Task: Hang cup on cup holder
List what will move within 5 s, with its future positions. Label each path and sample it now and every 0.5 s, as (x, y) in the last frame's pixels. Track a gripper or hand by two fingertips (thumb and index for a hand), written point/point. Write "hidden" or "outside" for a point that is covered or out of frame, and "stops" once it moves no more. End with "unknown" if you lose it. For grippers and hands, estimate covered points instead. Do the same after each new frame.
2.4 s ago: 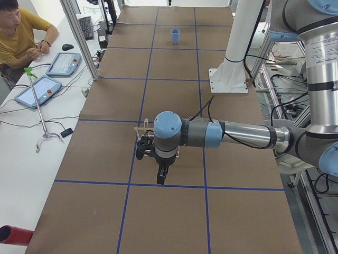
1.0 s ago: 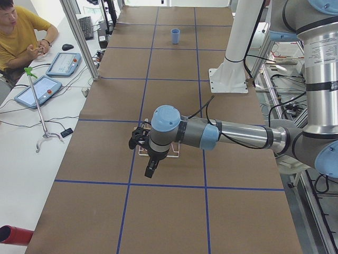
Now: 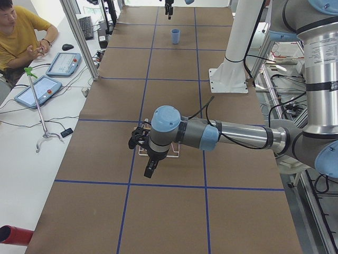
light blue cup: (175, 36) (175, 36) (175, 36) (176, 36) (172, 36) (164, 36) (165, 35) (167, 33) (172, 31) (180, 28) (188, 25)
hand on the right: (39, 46)/(40, 51) (39, 46)/(39, 51) (39, 45)/(39, 50) (39, 45)/(39, 50) (38, 44)/(37, 49) (38, 43)/(35, 47) (38, 43)/(36, 48) stops
robot's left gripper: (149, 175)/(157, 157) (149, 175)/(157, 158) (149, 175)/(157, 158) (148, 177)/(157, 159) (147, 177)/(156, 160) (138, 161)/(150, 145) (135, 137)/(146, 122) (141, 112)/(149, 97) (148, 91)/(154, 74) (158, 68)/(161, 50) (172, 52)/(173, 34)
robot's right gripper: (169, 21)/(166, 17) (175, 29)/(172, 24) (177, 32)/(174, 29) (175, 33)/(174, 33) (171, 33)/(171, 32) (162, 33)/(162, 33) (158, 33)/(158, 33) (162, 33)/(162, 33) (170, 32)/(169, 33) (180, 33)/(179, 33) (188, 31)/(188, 31)

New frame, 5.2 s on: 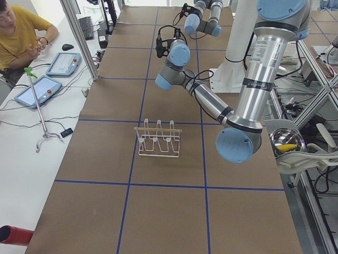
robot's left gripper: (177, 50)/(177, 33) (182, 46)/(181, 28) (185, 42)/(184, 25) (188, 40)/(186, 23) (189, 38)/(187, 22) (189, 35)/(188, 23) (189, 35)/(188, 23) (189, 36)/(188, 25) (186, 38)/(185, 27) (177, 45)/(176, 33) (166, 54)/(167, 42)
robot's right gripper: (189, 29)/(188, 30) (184, 27)/(184, 28) (183, 28)/(182, 29) (184, 28)/(184, 29) (186, 30)/(186, 30) (186, 30)/(186, 30) (187, 26)/(184, 32) (186, 20)/(180, 33) (171, 25)/(167, 33) (156, 23)/(155, 26) (154, 18)/(153, 18)

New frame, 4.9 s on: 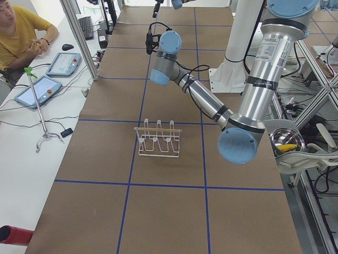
light blue cup: hidden hidden (151, 65) (148, 74) (144, 87) (141, 97) (144, 103) (146, 108) (147, 113) (146, 117) (145, 120)
robot's left gripper: (168, 53)/(168, 41) (158, 60)/(159, 47) (151, 70)/(153, 58) (146, 77)/(149, 66) (139, 89)/(143, 78) (138, 98)/(143, 89) (143, 104)/(148, 96) (144, 108)/(148, 101) (145, 111)/(149, 103) (143, 113)/(147, 106) (142, 119)/(146, 111)
robot's right gripper: (154, 19)/(153, 19) (155, 13)/(154, 10) (159, 10)/(157, 6) (161, 7)/(159, 3) (163, 4)/outside (166, 3)/outside stops

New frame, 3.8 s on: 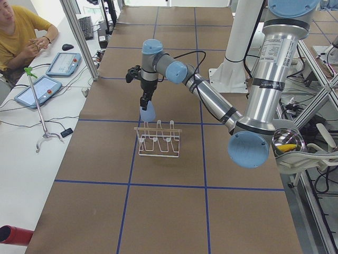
light blue cup: (147, 112) (146, 115) (145, 119) (145, 122) (146, 125) stops
hand on the right: (31, 40)/(33, 44) (31, 40)/(33, 44) (31, 40)/(33, 44) (32, 41)/(33, 44) (32, 41)/(34, 45) (33, 42)/(35, 46) (34, 43)/(37, 47) (35, 43)/(38, 48) stops
robot's left gripper: (145, 110)/(149, 102) (144, 112)/(149, 104) (143, 116)/(147, 109) (141, 122)/(145, 114) (142, 125)/(146, 117) (143, 127)/(148, 117) (139, 125)/(145, 114) (126, 139)/(135, 127) (131, 175)/(140, 158) (145, 194)/(152, 174) (145, 195)/(153, 176)

